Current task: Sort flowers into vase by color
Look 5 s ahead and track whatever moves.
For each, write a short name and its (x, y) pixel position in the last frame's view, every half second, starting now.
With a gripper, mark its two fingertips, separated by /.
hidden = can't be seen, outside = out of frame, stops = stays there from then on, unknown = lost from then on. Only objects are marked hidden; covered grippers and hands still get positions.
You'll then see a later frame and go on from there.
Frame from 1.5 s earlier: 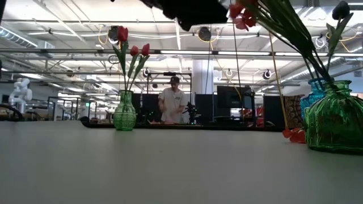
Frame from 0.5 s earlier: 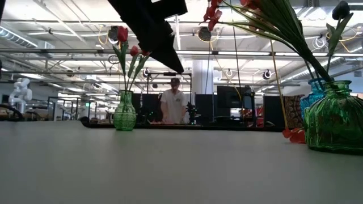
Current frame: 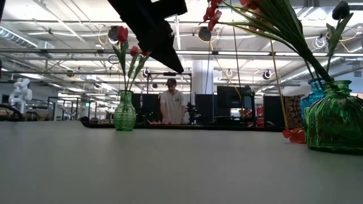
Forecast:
red flower bunch: (335, 129) (335, 129) (335, 129) (335, 129) (338, 126) (345, 116) (351, 79) (345, 45) hidden hidden hidden
robot's left gripper: (181, 69)/(183, 71) (183, 67)/(184, 70) (187, 63)/(188, 66) (187, 63)/(189, 66) (188, 63)/(189, 66) (188, 63)/(189, 66) (188, 63)/(189, 66) (188, 63)/(189, 66) (191, 60)/(192, 63) (198, 53)/(201, 54) (193, 57)/(197, 56)

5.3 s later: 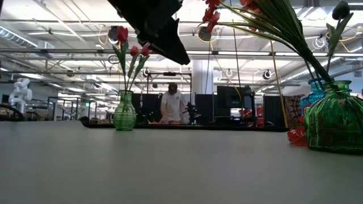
red flower bunch: hidden (342, 28) (339, 26) (336, 23) (329, 24) (324, 26) (326, 29) (327, 31) (328, 33) (326, 34) (323, 35)
robot's right gripper: outside outside outside outside outside outside outside outside outside outside outside/(325, 9)

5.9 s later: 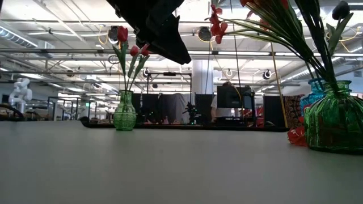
robot's left gripper: (185, 62)/(190, 61) (185, 66)/(190, 66) (186, 79)/(191, 80) stops

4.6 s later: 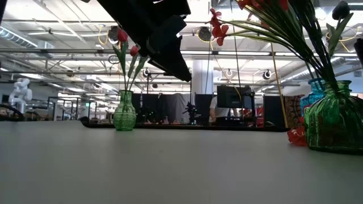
red flower bunch: (315, 37) (315, 37) (315, 37) (315, 37) (315, 37) (315, 37) (313, 37) (306, 36) (303, 35) stops
red flower bunch: (319, 133) (318, 132) (317, 126) (321, 114) (331, 67) (341, 20) hidden hidden hidden hidden hidden

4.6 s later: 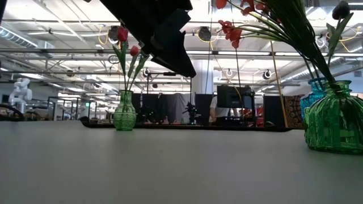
red flower bunch: hidden hidden (344, 31) (342, 25) (329, 25) (328, 29) (329, 34) (330, 37) (330, 39) (329, 39) (327, 39)
robot's right gripper: outside outside outside outside outside outside outside (323, 6)/(323, 6) (325, 11)/(324, 12) (333, 10)/(323, 19) outside/(342, 7)

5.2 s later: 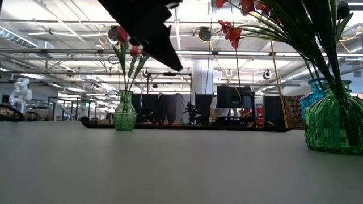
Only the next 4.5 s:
robot's left gripper: (180, 70)/(183, 71) (150, 36)/(149, 35) outside outside outside outside outside (61, 7)/outside (19, 19)/outside (17, 33)/outside

